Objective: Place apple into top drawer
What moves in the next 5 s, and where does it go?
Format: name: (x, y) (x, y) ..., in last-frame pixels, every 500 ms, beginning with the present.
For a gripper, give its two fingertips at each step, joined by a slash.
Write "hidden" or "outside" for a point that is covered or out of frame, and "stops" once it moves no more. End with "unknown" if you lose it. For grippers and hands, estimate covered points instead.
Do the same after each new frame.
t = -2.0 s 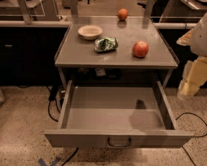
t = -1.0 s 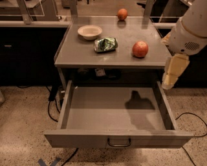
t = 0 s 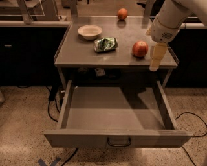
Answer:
robot gripper with yellow fingers: (153, 69)/(146, 34) (149, 63)/(142, 32) (148, 62)/(140, 32) (142, 62)/(134, 34) (141, 63)/(134, 35) (142, 63)/(136, 35) (143, 63)/(136, 36) (141, 62)/(137, 39) (141, 60)/(137, 41) (140, 58)/(137, 42) (141, 54)/(139, 39)

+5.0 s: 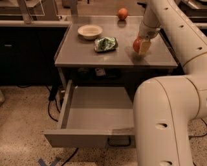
red apple: (141, 45) (146, 40) (151, 37) (151, 44) (147, 54) (143, 63) (140, 67) (138, 75) (135, 85) (132, 90) (130, 94)
robot gripper with yellow fingers: (141, 54)/(139, 39) (146, 50)/(143, 32) (151, 48)/(147, 29) (151, 55)/(147, 35) (147, 66)/(143, 45) (143, 74)/(139, 53) (141, 79)/(137, 58) (139, 86)/(135, 65) (136, 96)/(131, 76) (133, 101)/(128, 81) (131, 104)/(125, 85)

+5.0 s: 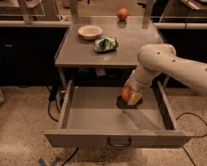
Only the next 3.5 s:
red apple: (130, 94) (129, 98) (128, 102) (127, 106) (128, 106) stops
robot gripper with yellow fingers: (131, 104)/(125, 85) (130, 108)/(125, 89) (129, 112)/(125, 93) (128, 115)/(123, 97) (128, 116)/(124, 98) (128, 116)/(124, 98) (128, 116)/(124, 98) (132, 122)/(124, 93)

